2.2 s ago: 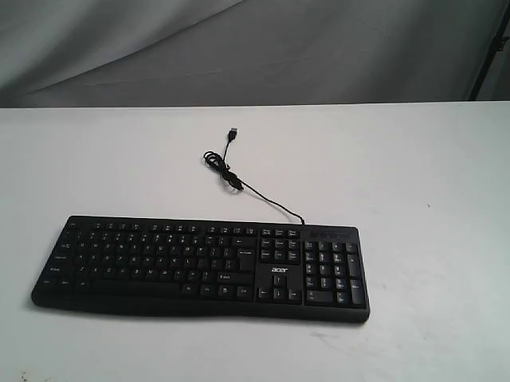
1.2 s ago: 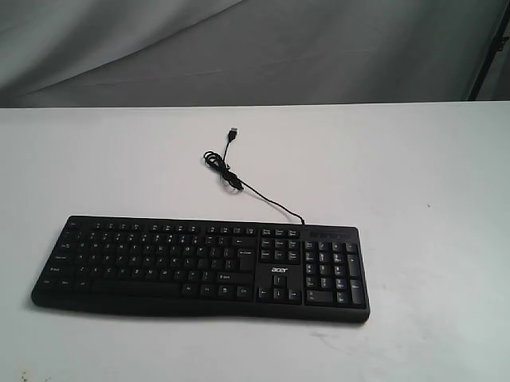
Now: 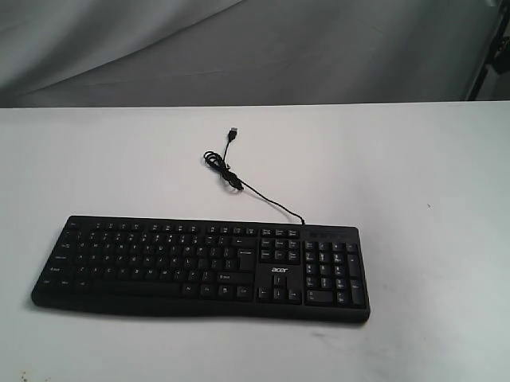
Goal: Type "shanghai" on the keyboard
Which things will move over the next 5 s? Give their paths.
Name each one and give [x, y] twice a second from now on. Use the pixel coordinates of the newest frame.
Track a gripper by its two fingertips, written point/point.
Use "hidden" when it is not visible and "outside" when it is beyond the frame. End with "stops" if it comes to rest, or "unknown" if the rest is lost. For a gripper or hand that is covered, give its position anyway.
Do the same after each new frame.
robot's right gripper: outside [233, 88]/[233, 88] [120, 249]/[120, 249] [75, 250]/[75, 250] [82, 251]/[82, 251] [86, 257]/[86, 257] [107, 229]/[107, 229] [138, 248]/[138, 248] [139, 252]/[139, 252] [141, 255]/[141, 255] [138, 247]/[138, 247]

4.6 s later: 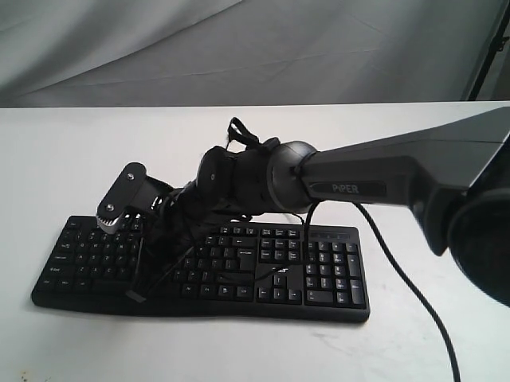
robot's right gripper: [141, 257]/[141, 257] [141, 247]/[141, 247] [150, 250]/[150, 250] [150, 250]/[150, 250] [150, 250]/[150, 250] [124, 239]/[124, 239] [77, 244]/[77, 244] [75, 245]/[75, 245] [65, 250]/[65, 250] [73, 243]/[73, 243] [131, 263]/[131, 263]

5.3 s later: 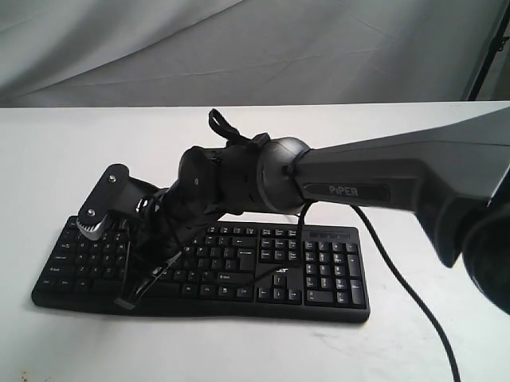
robot's right gripper: [131, 262]/[131, 262] [140, 267]/[140, 267] [142, 272]/[142, 272] [123, 254]/[123, 254] [124, 258]/[124, 258] [124, 256]/[124, 256] [137, 255]/[137, 255] [142, 260]/[142, 260] [89, 237]/[89, 237] [68, 243]/[68, 243] [74, 251]/[74, 251]

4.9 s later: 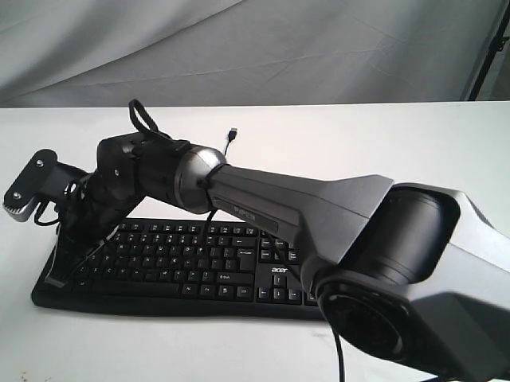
robot's right gripper: [69, 244]/[69, 244] [88, 232]/[88, 232] [155, 234]/[155, 234] [158, 239]/[158, 239] [166, 240]/[166, 240] [172, 247]/[172, 247] [171, 246]/[171, 246] [171, 248]/[171, 248] [169, 188]/[169, 188] [290, 18]/[290, 18] outside

